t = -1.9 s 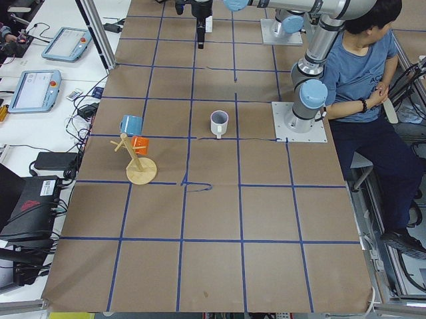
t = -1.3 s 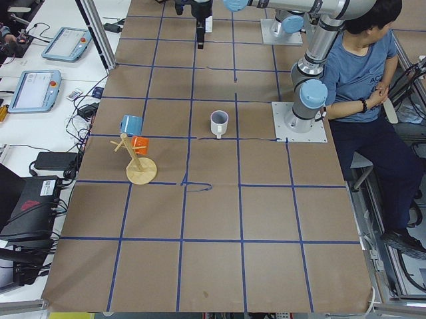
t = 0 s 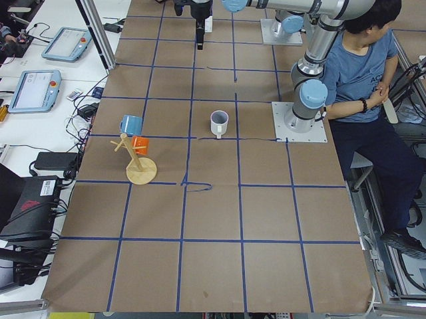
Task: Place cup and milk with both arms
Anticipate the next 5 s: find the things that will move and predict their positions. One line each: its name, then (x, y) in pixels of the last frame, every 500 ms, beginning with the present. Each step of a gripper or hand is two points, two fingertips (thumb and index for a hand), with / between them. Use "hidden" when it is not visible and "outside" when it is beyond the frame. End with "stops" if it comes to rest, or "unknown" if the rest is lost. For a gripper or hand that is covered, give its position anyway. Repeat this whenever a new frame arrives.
white mug: (219, 124) (219, 124) (219, 124) (219, 124) (219, 124) (219, 124) (219, 124) (219, 125) (218, 117) (216, 99) (214, 80)
robot's left gripper: (200, 50)/(201, 37) (200, 51)/(201, 39) (200, 53)/(201, 40) (201, 57)/(202, 45) (204, 65)/(204, 53) (215, 94)/(213, 81) (217, 115)/(217, 102) (220, 121)/(220, 113) (218, 117)/(218, 117) (207, 99)/(207, 98) (209, 73)/(208, 73)

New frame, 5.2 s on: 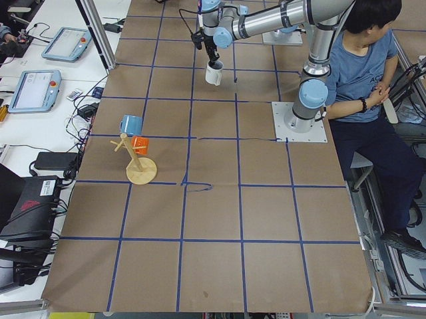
white mug: (214, 73) (215, 69) (217, 64) stops
human hand on the left: (380, 88)/(389, 88) (373, 71)/(382, 68) (365, 53)/(374, 48) (361, 43)/(371, 36) stops
robot's left gripper: (213, 66)/(212, 65) (220, 56)/(219, 56) (217, 56)/(215, 54) (207, 51)/(200, 41) (194, 48)/(191, 35) (203, 51)/(202, 38) (205, 54)/(203, 40) (203, 55)/(202, 41) stops
robot's right gripper: (206, 1)/outside (208, 2)/outside outside (204, 2)/outside (205, 5)/outside (205, 6)/outside (204, 7)/outside (204, 6)/(203, 1) (203, 6)/(202, 2) (200, 3)/outside (199, 15)/(200, 11)

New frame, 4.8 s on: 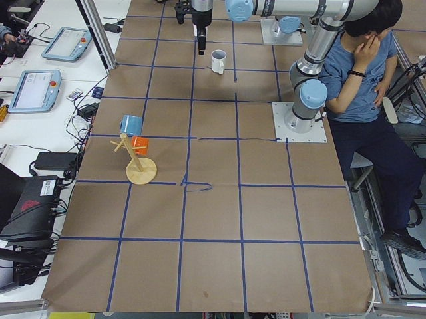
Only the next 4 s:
blue and white milk carton: (201, 19) (205, 27) (208, 34) (212, 41) stops
robot's right gripper: (199, 7)/(199, 4) (202, 22)/(202, 18) (207, 30)/(207, 26) (209, 33)/(209, 29) (209, 34)/(209, 29) (206, 30)/(206, 20) (198, 11)/(200, 2) outside outside

